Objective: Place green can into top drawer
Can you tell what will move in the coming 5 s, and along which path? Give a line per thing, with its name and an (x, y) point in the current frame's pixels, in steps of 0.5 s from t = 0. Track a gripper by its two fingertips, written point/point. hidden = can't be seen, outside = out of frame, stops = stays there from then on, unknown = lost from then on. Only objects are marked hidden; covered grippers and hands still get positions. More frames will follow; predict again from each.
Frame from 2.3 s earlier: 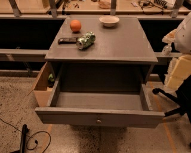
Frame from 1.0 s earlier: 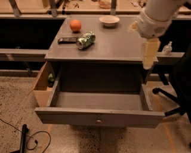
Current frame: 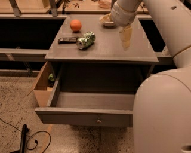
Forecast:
green can: (86, 40) (86, 40) (86, 40) (86, 40) (86, 40) (86, 40) (85, 40) (87, 40) (90, 39) (96, 39) (101, 41)
robot gripper with yellow fingers: (100, 21)/(126, 50) (97, 20)/(123, 47) (90, 16)/(118, 42) (80, 18)/(109, 41) (70, 24)/(100, 43) (71, 30)/(97, 44) (76, 37)/(92, 47) (79, 39)/(93, 47) (82, 38)/(96, 46) (87, 38)/(100, 48) (92, 39)/(105, 51)

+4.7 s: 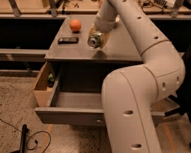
green can: (97, 39) (100, 41) (98, 42) (98, 44) (101, 50) (103, 71) (105, 92) (103, 91) (98, 91) (94, 93) (94, 99)
robot gripper with yellow fingers: (89, 38)/(101, 48) (92, 39)/(104, 51) (90, 39)/(102, 52) (90, 38)/(100, 55) (95, 38)/(99, 61) (97, 61)/(100, 81) (99, 84)/(101, 101) (97, 82)/(99, 100) (93, 83)/(95, 100) (91, 86)/(93, 101) (93, 92)/(93, 106)

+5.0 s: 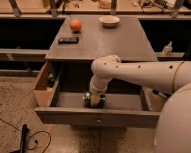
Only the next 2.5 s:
robot gripper with yellow fingers: (93, 92)/(93, 106) (93, 90)/(93, 106) (94, 87)/(95, 108) (96, 82)/(96, 96) (97, 77)/(97, 84) (98, 74)/(98, 76)

